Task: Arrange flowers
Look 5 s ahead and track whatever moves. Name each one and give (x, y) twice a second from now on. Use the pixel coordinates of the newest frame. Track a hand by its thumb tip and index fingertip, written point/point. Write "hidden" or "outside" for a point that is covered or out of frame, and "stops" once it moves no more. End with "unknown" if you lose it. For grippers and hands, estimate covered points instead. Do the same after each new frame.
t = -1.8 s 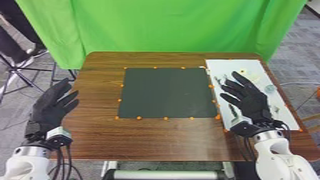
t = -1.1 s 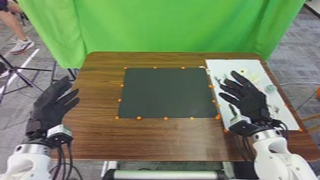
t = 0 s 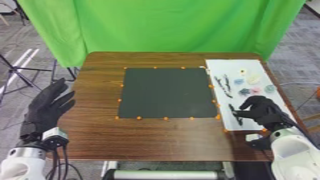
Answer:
short dark green sprig: (235, 114) (235, 114) (235, 114) (233, 114) (225, 110) (195, 89) (149, 101) (142, 101) (139, 107) stops
left robot hand: (54, 93)/(63, 78) (54, 93)/(63, 79) (54, 93)/(63, 79) (51, 93)/(61, 79) (39, 92)/(51, 78) (28, 95)/(42, 80) (39, 97)/(53, 83) (44, 96)/(58, 82) (46, 96)/(59, 82) stops
right robot hand: (234, 114)/(241, 108) (232, 119)/(242, 112) (231, 123)/(241, 115) (232, 123)/(236, 117) (223, 117)/(227, 112) (192, 93)/(197, 89) (150, 108)/(151, 102) (145, 109)/(146, 102) (139, 112)/(140, 106) (136, 112)/(140, 105) (137, 109)/(145, 101)

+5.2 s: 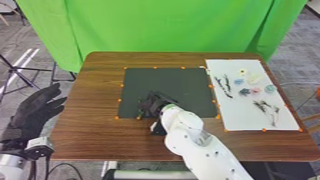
bushy light green sprig: (267, 111) (267, 111) (267, 111) (267, 111) (267, 106) (267, 102) (263, 84) (203, 79) (167, 98) (164, 103) (163, 103)
left robot hand: (46, 98)/(59, 84) (42, 100)/(55, 85) (41, 100)/(54, 85) (39, 100)/(53, 85) (39, 100)/(52, 86) (39, 100)/(52, 86) (39, 100)/(52, 86) (41, 101)/(54, 87) (43, 102)/(56, 87) stops
right robot hand: (138, 107)/(149, 98) (181, 87)/(195, 78) (225, 104)/(239, 95) (270, 122)/(283, 113) (267, 117)/(278, 110) (265, 113)/(272, 107) (257, 93)/(262, 89) (201, 89)/(205, 83) (166, 110)/(168, 103) (163, 113)/(166, 105) (163, 114)/(167, 105)

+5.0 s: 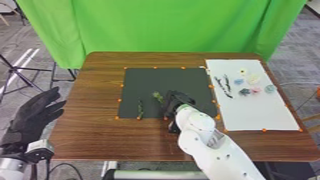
forked dark green sprig: (224, 86) (224, 86) (224, 86) (224, 86) (224, 86) hidden hidden hidden (194, 104) (194, 103) (197, 103)
right robot hand: (163, 114)/(167, 105) (163, 109)/(169, 97) (187, 102)/(196, 93) (211, 96)/(222, 90) (220, 95)/(227, 90) (219, 96)/(222, 91) (211, 96)/(214, 91) (197, 103)/(199, 96) (189, 113)/(190, 105) (191, 114)/(193, 105) (191, 113)/(196, 103)

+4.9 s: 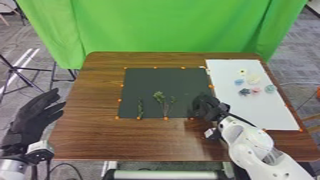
forked dark green sprig: (197, 103) (198, 103) (199, 103) (196, 103) (193, 103) (191, 103) (188, 102) (186, 101) stops
right robot hand: (189, 114)/(194, 105) (198, 109)/(204, 98) (204, 105)/(209, 96) (202, 102)/(203, 94) (197, 100)/(198, 92) (195, 100)/(195, 92) (194, 103)/(195, 95) (193, 107)/(196, 100) (191, 109)/(195, 102) (192, 107)/(197, 99) (218, 95)/(226, 86)

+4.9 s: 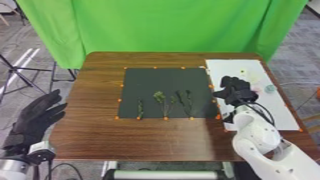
dark blue flower: hidden hidden hidden (187, 82) (142, 90) (123, 101) hidden (123, 110) stops
left robot hand: (46, 103)/(59, 90) (46, 103)/(59, 90) (37, 100)/(51, 86) (29, 96)/(43, 82) (30, 95)/(44, 81) (38, 93)/(51, 79) (45, 91)/(58, 78) (43, 93)/(56, 79) (40, 97)/(53, 83) (39, 99)/(52, 85) (38, 100)/(51, 86)
right robot hand: (213, 95)/(222, 85) (238, 98)/(246, 91) (215, 92)/(219, 85) (191, 87)/(192, 80) (141, 92)/(140, 84) (122, 103)/(119, 95) (122, 105)/(119, 96) (124, 103)/(121, 92) (154, 95)/(154, 84) (216, 92)/(221, 83) (251, 93)/(259, 85)

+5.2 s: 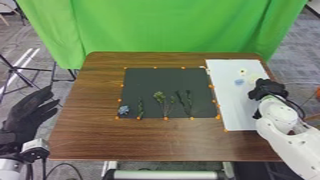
pink flower: hidden (245, 86) (176, 74) (136, 85) hidden (141, 89) (142, 90) stops
right robot hand: (249, 96)/(255, 89) (242, 88)/(247, 82) (177, 78)/(177, 69) (137, 87)/(133, 79) (138, 90)/(134, 82) (140, 91)/(136, 82) (142, 92)/(138, 83) (142, 93)/(139, 83) (143, 92)/(139, 81) (142, 83)/(138, 69) (208, 74)/(212, 56)

